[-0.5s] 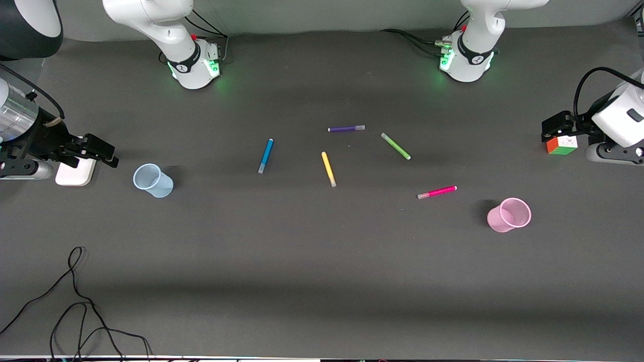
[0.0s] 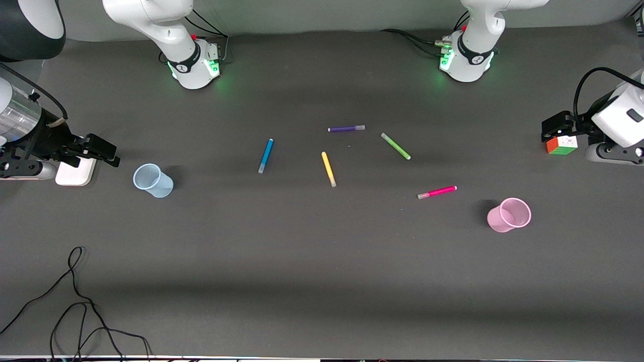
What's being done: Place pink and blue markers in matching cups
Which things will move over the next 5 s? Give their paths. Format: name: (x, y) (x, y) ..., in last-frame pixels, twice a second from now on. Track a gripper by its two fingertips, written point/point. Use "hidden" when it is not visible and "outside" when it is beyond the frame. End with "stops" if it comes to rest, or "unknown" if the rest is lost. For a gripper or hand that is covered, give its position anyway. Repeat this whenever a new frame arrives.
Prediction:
blue marker: (266, 156) (266, 156) (266, 156) (266, 156) (266, 156) (266, 156) (266, 156) (266, 156) (269, 156) (263, 153) (229, 156)
pink marker: (437, 192) (437, 192) (437, 192) (437, 192) (437, 192) (437, 192) (437, 192) (437, 192) (437, 192) (441, 197) (451, 191)
robot's left gripper: (544, 138)/(587, 142) (520, 132)/(560, 145) (494, 127)/(524, 152) (484, 136)/(506, 163) (462, 153)/(481, 177) (448, 165)/(465, 187) (444, 174)/(460, 195) (442, 176)/(457, 197) (443, 179)/(454, 196) (448, 188)/(451, 192) (458, 180)/(462, 184)
robot's right gripper: (81, 164)/(117, 163) (95, 170)/(130, 169) (141, 176)/(173, 176) (203, 170)/(231, 173) (234, 162)/(260, 168) (244, 165)/(267, 172) (250, 163)/(271, 169) (257, 164)/(268, 168) (262, 165)/(266, 166) (258, 162)/(262, 163) (224, 164)/(228, 165)

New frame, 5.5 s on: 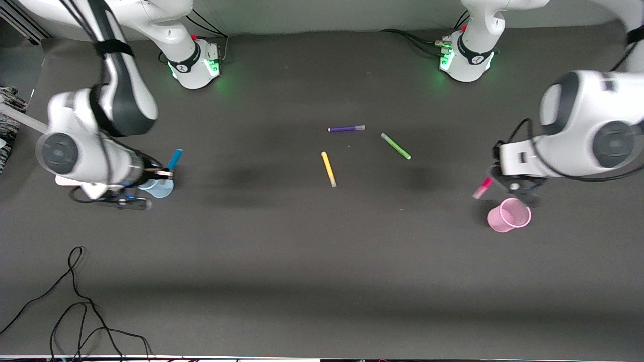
blue marker: (170, 167) (137, 178) (132, 185) (137, 185) (143, 184) (148, 183) stops
pink marker: (488, 182) (526, 182) (529, 185) (522, 193) (516, 201) (510, 209) stops
robot's left gripper: (499, 162)/(504, 166) (533, 157)/(540, 158) (529, 166)/(535, 166) (518, 179)/(524, 178) (513, 185)/(519, 185) (508, 193)/(536, 193) (538, 192)/(576, 191) (553, 171)/(594, 170) (546, 147)/(589, 148) stops
robot's right gripper: (161, 175)/(167, 176) (125, 185)/(131, 185) (123, 192)/(128, 192) (129, 189)/(134, 188) (126, 189)/(139, 187) (116, 189)/(146, 184) (97, 178)/(128, 173) (62, 150)/(100, 143) (58, 122)/(98, 118) (62, 135)/(102, 131) (71, 134)/(107, 132)

